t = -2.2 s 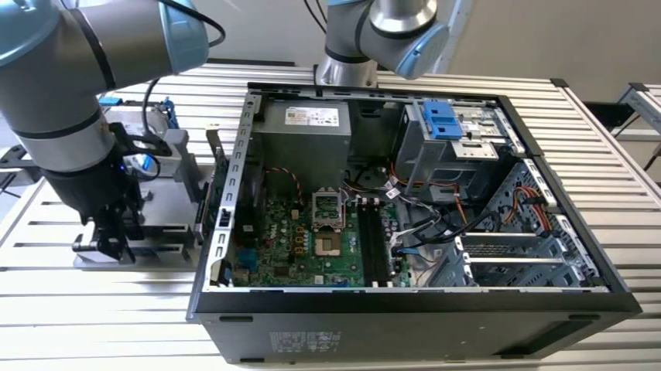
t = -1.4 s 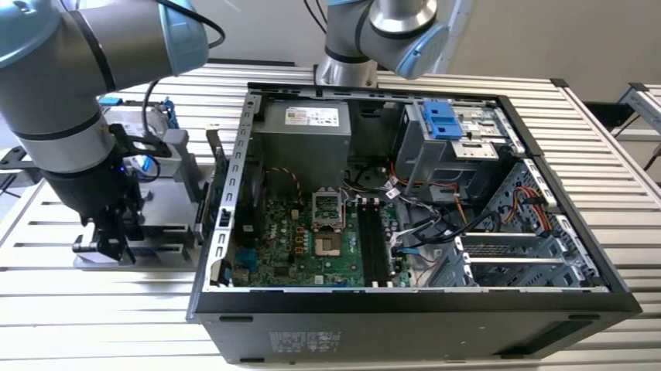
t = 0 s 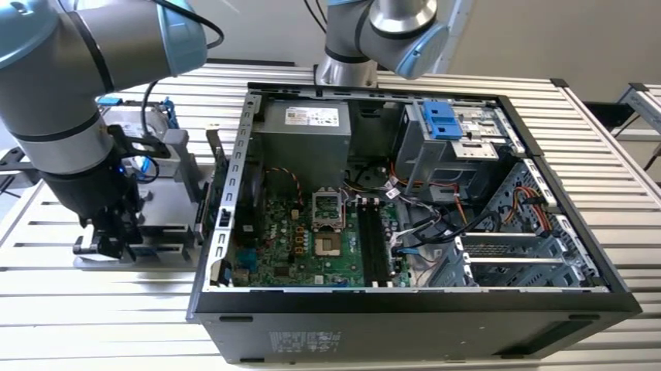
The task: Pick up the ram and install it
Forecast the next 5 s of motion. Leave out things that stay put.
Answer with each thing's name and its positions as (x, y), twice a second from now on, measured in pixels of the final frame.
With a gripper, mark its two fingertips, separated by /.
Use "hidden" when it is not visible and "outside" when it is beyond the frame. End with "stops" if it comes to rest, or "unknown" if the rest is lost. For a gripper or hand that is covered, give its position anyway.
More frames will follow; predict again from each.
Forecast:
gripper: (137, 224)/(118, 274) (137, 224)/(118, 274) (137, 224)/(118, 274) (132, 253)/(132, 253) stops

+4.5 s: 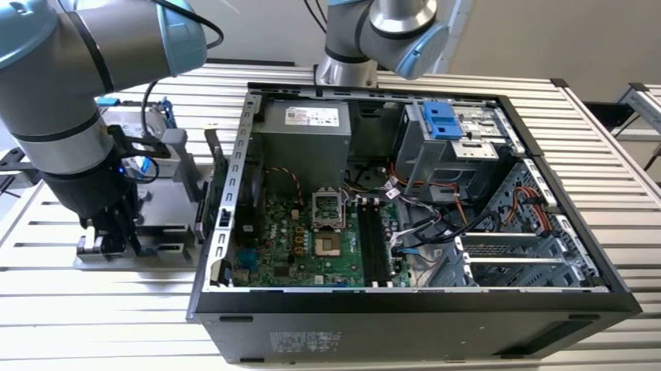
RAM stick: (133, 251) (133, 250) (131, 248) (128, 245) (127, 244) (126, 243) (124, 242) (123, 240) stops
gripper: (132, 253)/(132, 253) (131, 252)/(131, 252) (130, 250)/(130, 250) (128, 248)/(128, 248) (126, 246)/(126, 246) (125, 245)/(125, 245) (124, 243)/(124, 243) (123, 242)/(123, 242) stops

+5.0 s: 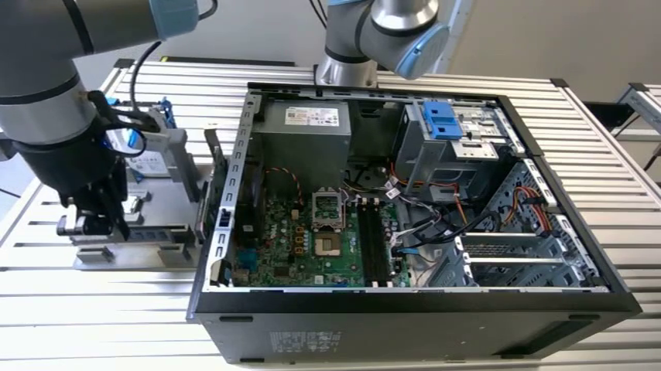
RAM stick: (121, 236) (120, 235) (120, 232) (121, 227) (120, 222) (119, 218) (117, 214) (116, 210) (114, 208) (113, 205) (112, 202)
gripper: (120, 238)/(120, 238) (120, 236)/(120, 236) (120, 232)/(120, 232) (121, 227)/(121, 227) (122, 221)/(122, 221) (121, 217)/(121, 217) (119, 214)/(119, 214) (117, 211)/(117, 211) (115, 208)/(115, 208) (113, 206)/(113, 206) (111, 203)/(111, 203)

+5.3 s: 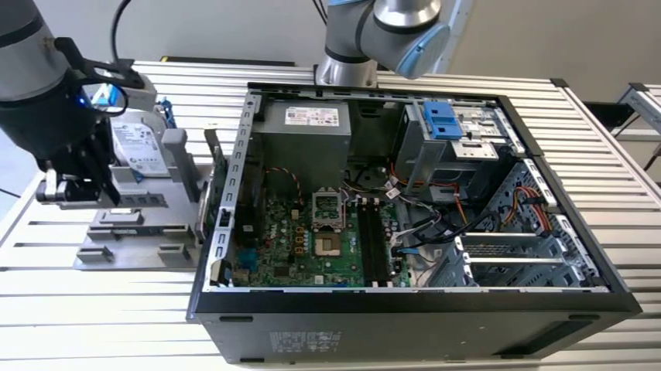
RAM stick: (111, 201) (109, 199) (108, 197) (106, 195) (105, 193) (103, 191) (102, 190) (101, 189) (100, 187) stops
gripper: (110, 202)/(110, 202) (109, 200)/(109, 200) (107, 197)/(107, 197) (106, 195)/(106, 195) (105, 193)/(105, 193) (103, 192)/(103, 192) (103, 190)/(103, 190) (102, 189)/(102, 189) (101, 187)/(101, 187) stops

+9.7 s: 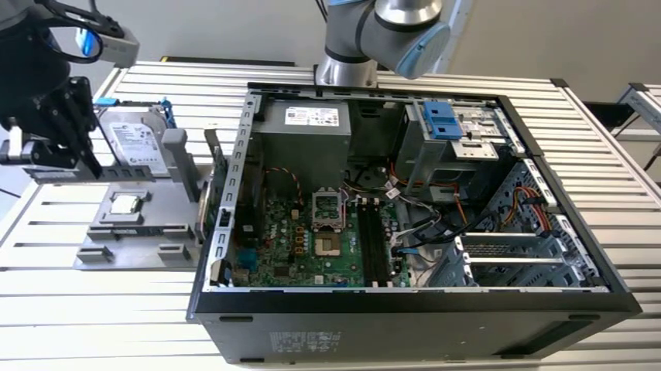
RAM stick: (89, 174) (89, 173) (88, 173) (88, 172) (86, 171) (84, 169) (82, 167) (81, 165) (80, 162) stops
gripper: (91, 174)/(91, 174) (91, 174)/(91, 174) (91, 173)/(91, 173) (90, 172)/(90, 172) (89, 171)/(89, 171) (87, 168)/(87, 168) (86, 166)/(86, 166) (85, 164)/(85, 164) (83, 162)/(83, 162) stops

